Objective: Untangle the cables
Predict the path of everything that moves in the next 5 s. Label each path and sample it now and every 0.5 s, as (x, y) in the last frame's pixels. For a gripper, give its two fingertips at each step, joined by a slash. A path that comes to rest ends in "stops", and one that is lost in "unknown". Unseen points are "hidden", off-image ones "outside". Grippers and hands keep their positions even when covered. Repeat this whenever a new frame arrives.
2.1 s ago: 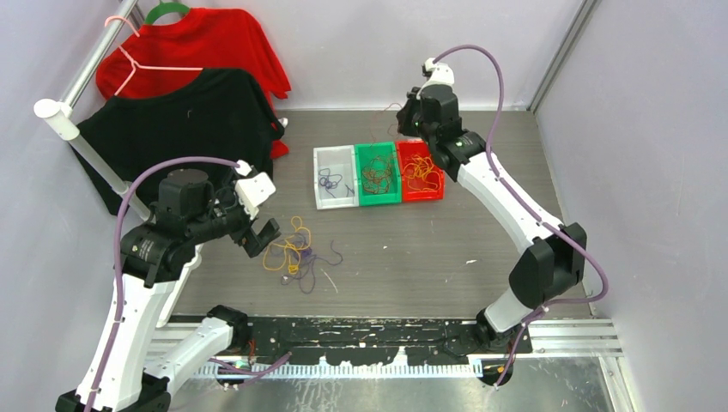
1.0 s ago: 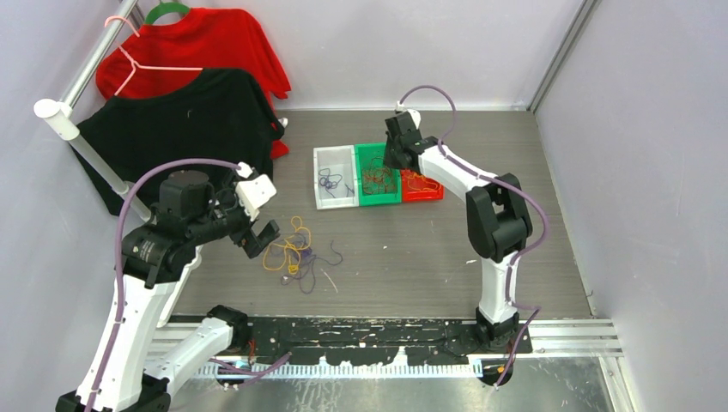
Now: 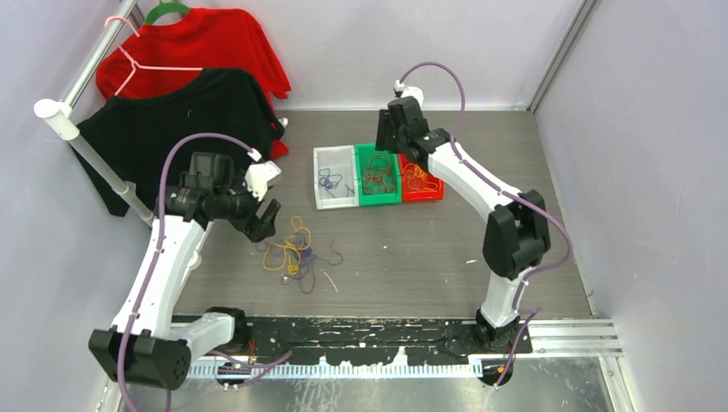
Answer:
yellow-orange cable: (289, 247) (290, 247) (291, 248) (292, 238) (295, 222) (298, 208) (313, 183) (391, 136) (418, 153) (419, 168) (419, 171)
robot's left gripper: (256, 212)/(275, 231) (269, 238)/(278, 252) (279, 241)/(280, 243) (279, 228)/(279, 228) (281, 204)/(282, 205) (284, 179)/(285, 180) (286, 171)/(287, 172) (302, 186)/(317, 212) (282, 191)/(303, 221) (263, 189)/(286, 216) (262, 194)/(284, 220)
robot's right gripper: (379, 142)/(399, 143) (380, 176)/(390, 177) (385, 179)/(388, 179) (379, 178)/(387, 179) (319, 201)/(338, 187) (294, 222)/(311, 198) (282, 224)/(284, 220) (342, 162)/(343, 162) (413, 115)/(414, 115) (414, 126)/(415, 126) (409, 133)/(409, 133)

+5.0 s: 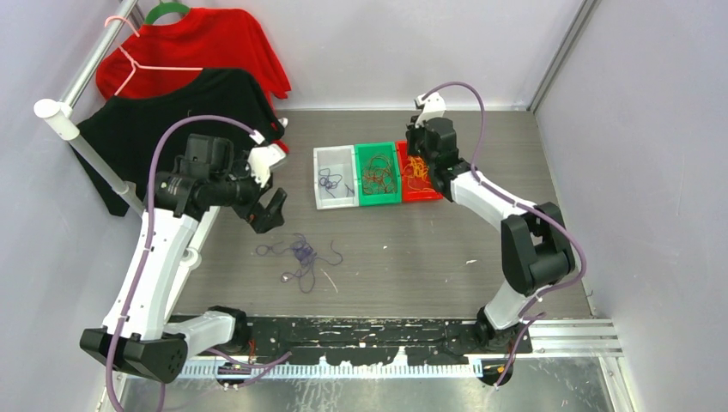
purple cable: (304, 259) (304, 259) (304, 259) (304, 259) (304, 259) (304, 259) (304, 259) (304, 259) (305, 256) (305, 230) (299, 208)
robot's left gripper: (261, 194)/(284, 220) (254, 199)/(277, 223) (251, 213)/(269, 233) (268, 235)/(277, 248) (279, 243)/(282, 250) (276, 232)/(278, 237) (276, 247)/(279, 260) (283, 247)/(284, 254) (281, 232)/(281, 233) (278, 182)/(278, 183) (273, 154)/(274, 155)
robot's right gripper: (409, 133)/(409, 133) (407, 145)/(419, 145) (403, 143)/(414, 144) (373, 214)/(384, 211) (367, 220)/(377, 218) (358, 219)/(368, 217) (362, 219)/(371, 217) (366, 223)/(372, 222) (367, 221)/(371, 221) (333, 224)/(349, 214) (288, 234)/(304, 214)

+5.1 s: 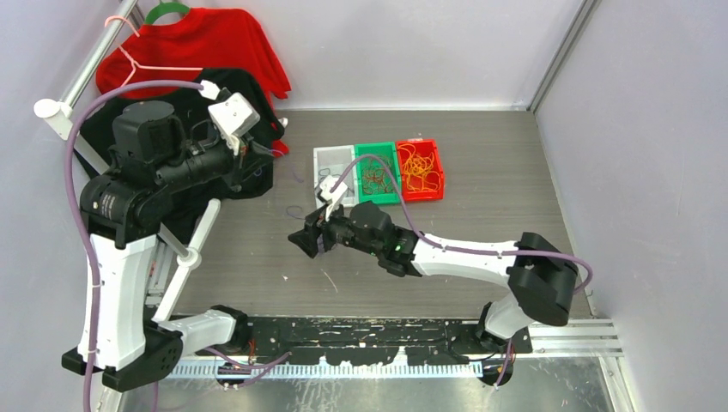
purple cable: (298, 205) (293, 205) (306, 196) (324, 144) (327, 140) (326, 152) (330, 163) (336, 173) stops
robot's left gripper: (273, 153)/(274, 154) (272, 157)/(273, 158) (299, 156)/(299, 157) (303, 84)/(304, 84) (307, 84)/(308, 84) (309, 93)/(310, 93) (321, 124)/(322, 124) (334, 142)/(335, 143) (328, 148)/(329, 148) (312, 147)/(313, 147) (308, 145)/(308, 145)
robot's right gripper: (290, 235)/(306, 217) (309, 225)/(309, 225) (332, 165)/(332, 165) (352, 157)/(357, 156) (355, 167)/(360, 166) (356, 169)/(360, 169) (375, 167)/(379, 167) (399, 172)/(402, 172) (405, 175)/(408, 175) (373, 185)/(376, 185) (342, 189)/(343, 189)

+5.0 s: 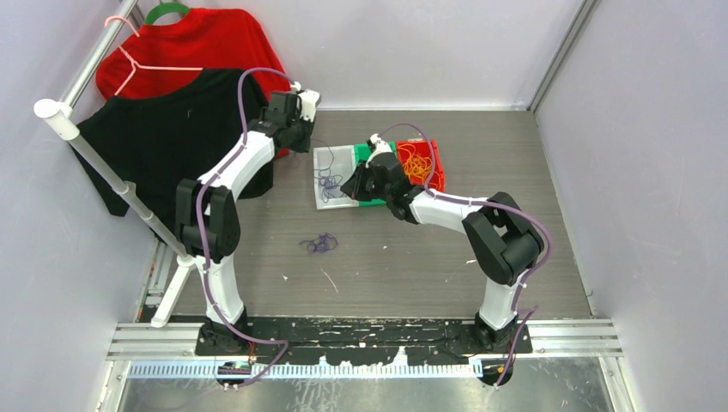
robot's left gripper: (308, 145)/(308, 145) (308, 143)/(308, 143) (314, 137)/(314, 137) (332, 157)/(333, 157) (334, 157)/(335, 157) (317, 148)/(318, 148) (340, 146)/(341, 146) (329, 160)/(331, 160) (316, 145)/(337, 152) (343, 171)/(348, 176) (334, 172)/(337, 174)
robot's right gripper: (342, 189)/(343, 189) (326, 180)/(326, 180) (331, 174)/(331, 174) (345, 171)/(345, 171) (363, 176)/(364, 176) (370, 174)/(370, 174) (373, 185)/(374, 185) (380, 185)/(381, 185) stops

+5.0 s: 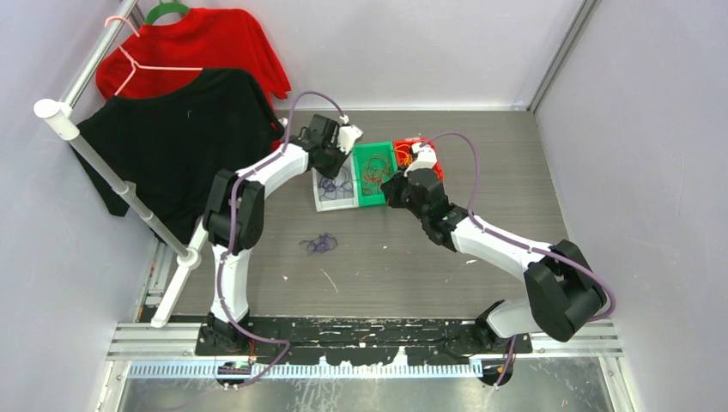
purple cable: (320, 244) (320, 244) (318, 240) (316, 233) (308, 236) (310, 238) (314, 233) (316, 232) (318, 229) stops
robot's left gripper: (334, 172)/(337, 174) (322, 151)/(343, 171) (284, 186)/(306, 208) (287, 227)/(298, 242) (298, 238)/(300, 242) (296, 239)/(302, 254) (298, 248)/(299, 251) (293, 233)/(302, 248) (300, 229)/(305, 234) stops
robot's right gripper: (383, 186)/(384, 186) (360, 202)/(370, 200) (330, 245)/(338, 240) (328, 232)/(329, 232) (319, 235)/(319, 235) (321, 233)/(321, 233) (328, 225)/(328, 225) (331, 226)/(331, 226) (335, 220)/(335, 219) stops

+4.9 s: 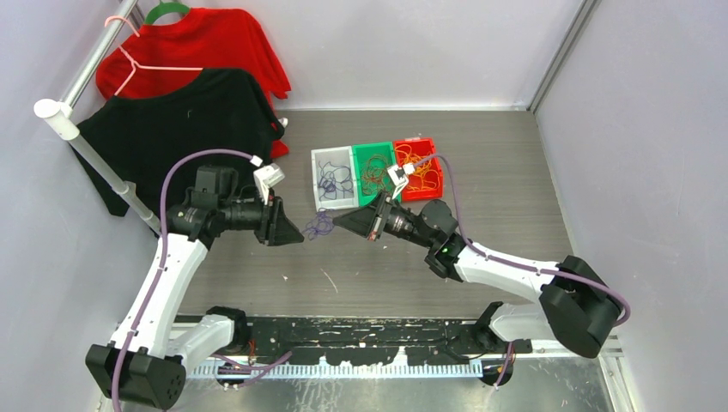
purple cable: (320, 225) (319, 223) (310, 217) (318, 217) (321, 214) (313, 198) (305, 184) (318, 199) (322, 181) (327, 170) (332, 166)
robot's left gripper: (300, 232)/(304, 237) (304, 231)/(304, 232) (284, 213)/(285, 213) (254, 180)/(255, 181) (245, 157)/(246, 158) (217, 118)/(219, 119) (188, 94)/(190, 94) (248, 138)/(249, 139) (287, 152)/(288, 152) (309, 128)/(310, 129) (318, 120)/(319, 120)
robot's right gripper: (334, 219)/(334, 219) (333, 218)/(333, 218) (334, 221)/(334, 221) (352, 238)/(353, 238) (364, 256)/(365, 256) (379, 259)/(379, 259) (397, 259)/(397, 259) (381, 248)/(381, 248) (345, 180)/(345, 180) (335, 162)/(344, 163) (354, 154)/(368, 156)

